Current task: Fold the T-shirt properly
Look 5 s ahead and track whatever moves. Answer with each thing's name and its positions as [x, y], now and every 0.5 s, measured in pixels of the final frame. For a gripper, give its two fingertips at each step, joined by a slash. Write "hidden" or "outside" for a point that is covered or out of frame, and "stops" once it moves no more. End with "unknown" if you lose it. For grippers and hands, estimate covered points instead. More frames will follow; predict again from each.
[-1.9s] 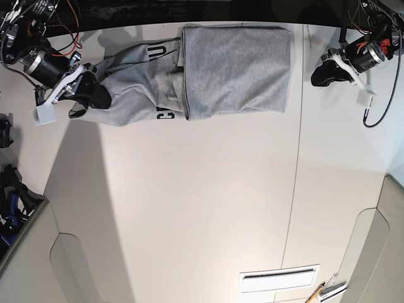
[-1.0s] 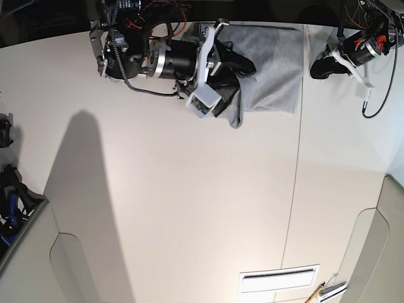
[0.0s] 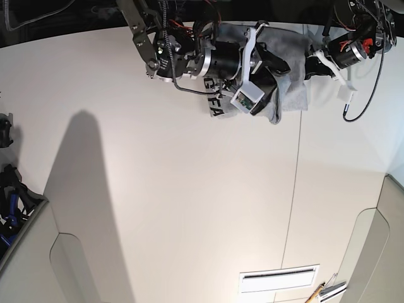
robot's left gripper: [293, 75]/[293, 75] [293, 75]/[293, 75] [297, 78]/[297, 78] [329, 86]/[325, 85] [325, 86]/[316, 80] [269, 68]/[259, 60] [287, 75]/[277, 67] [284, 72]/[273, 64] [276, 70]/[265, 62] [273, 69]/[273, 68] [308, 84]/[307, 83]
robot's right gripper: [283, 76]/[281, 78] [313, 63]/[303, 80] [253, 132]/[253, 132] [164, 135]/[164, 135] [174, 111]/[173, 111] stops

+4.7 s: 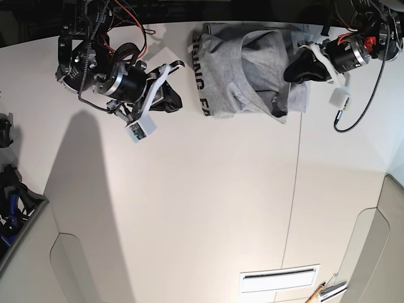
grey T-shirt with black lettering: [252, 70] [262, 71] [270, 72] [271, 72] [272, 72] [273, 72] [276, 73] [276, 73] [276, 73] [271, 86] [189, 109]
robot's left gripper: [290, 78]/[290, 77] [312, 88]/[303, 82] [324, 65]/[316, 59] [318, 57]/[308, 50] [300, 46]/[290, 38] [308, 46]/[308, 45] [323, 47]/[323, 47] [352, 69]/[344, 63] [399, 86]/[398, 86] [389, 76]/[389, 76] [390, 77]/[389, 77]
robot's right gripper: [174, 110]/[173, 111] [174, 111]/[173, 111] [211, 101]/[210, 101] [227, 78]/[227, 78] [227, 81]/[227, 81] [227, 81]/[227, 81] [228, 81]/[228, 81] [235, 102]/[235, 102] [280, 78]/[280, 78] [256, 88]/[256, 88] [162, 130]/[162, 130]

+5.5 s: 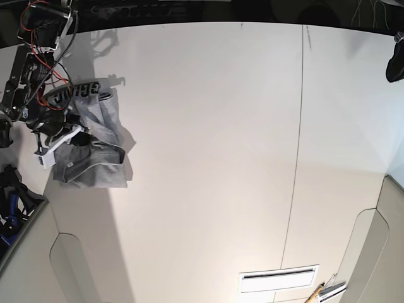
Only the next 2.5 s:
grey T-shirt with black lettering: [88, 134] [77, 128] [66, 121] [59, 117] stops
robot's left gripper: [390, 79]/[389, 79] [390, 81]/[389, 80] [382, 54]/[381, 54] outside outside outside
robot's right gripper: [76, 119]/[76, 119] [47, 137]/[47, 137] [41, 128]/[41, 128] outside outside outside

